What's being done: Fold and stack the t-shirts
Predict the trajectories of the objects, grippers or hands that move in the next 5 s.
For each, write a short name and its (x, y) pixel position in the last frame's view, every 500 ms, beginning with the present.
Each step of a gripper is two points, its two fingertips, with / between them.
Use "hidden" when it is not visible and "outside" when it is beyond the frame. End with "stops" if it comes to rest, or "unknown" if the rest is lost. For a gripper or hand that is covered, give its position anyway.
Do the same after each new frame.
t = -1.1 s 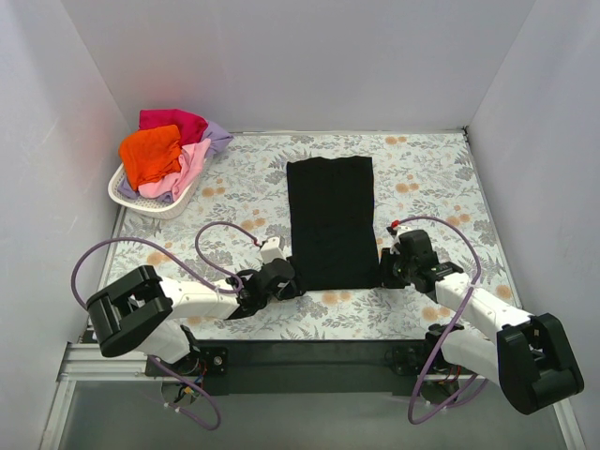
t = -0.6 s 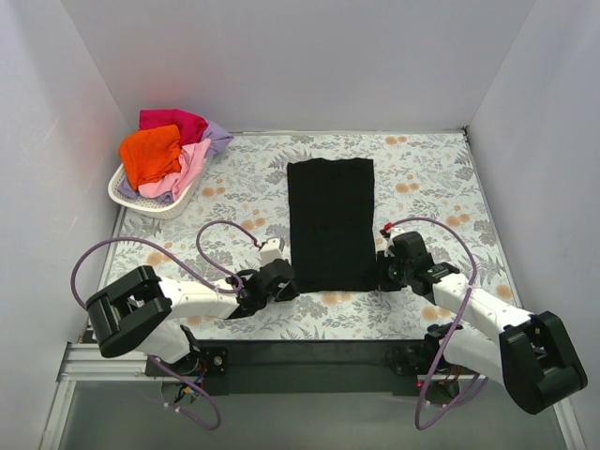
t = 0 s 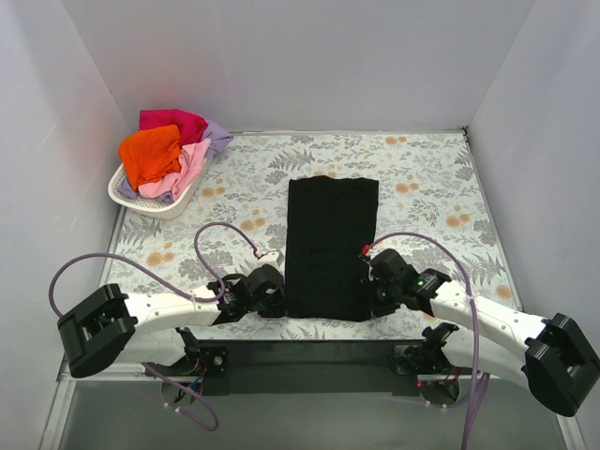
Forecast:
black t-shirt: (330, 248) (327, 247) (324, 245) (321, 243) (321, 232) (322, 225) (322, 220) stops
robot's left gripper: (290, 310)/(293, 310) (295, 320)/(298, 320) (293, 309)/(296, 310) (298, 265)/(302, 266) (292, 225)/(296, 225) (292, 212)/(296, 212) (291, 201)/(294, 201) (280, 199)/(292, 196) (261, 188)/(288, 179) (264, 219)/(290, 211) (270, 215)/(295, 208)
robot's right gripper: (362, 314)/(365, 313) (360, 314)/(362, 313) (359, 305)/(361, 304) (357, 260)/(360, 259) (352, 218)/(354, 217) (349, 200)/(351, 200) (348, 187)/(350, 186) (337, 187)/(348, 184) (345, 173)/(373, 167) (364, 203)/(383, 206) (349, 207)/(365, 210)

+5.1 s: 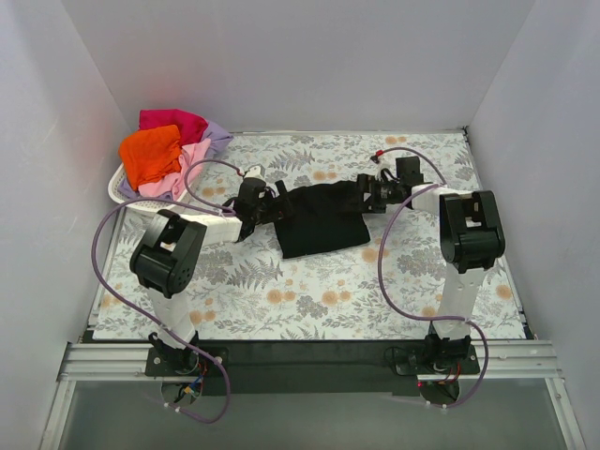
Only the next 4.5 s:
black t-shirt: (322, 219) (313, 221) (305, 221) (334, 200) (372, 174) (417, 169) (423, 168) (429, 167) stops
robot's left gripper: (271, 215)/(296, 207) (273, 214)/(297, 207) (274, 214)/(298, 207) (267, 217)/(293, 210) (256, 215)/(284, 209) (254, 219)/(281, 212) (253, 222)/(281, 215) (253, 224)/(280, 217) (251, 216)/(278, 209) (233, 207)/(262, 201)
robot's right gripper: (340, 209)/(356, 210) (328, 214)/(336, 214) (318, 216)/(320, 216) (347, 189)/(349, 189) (394, 169)/(396, 169) (438, 166)/(441, 166) (448, 165)/(451, 164) (442, 167)/(471, 162) (437, 175)/(471, 173) (385, 189)/(418, 185)

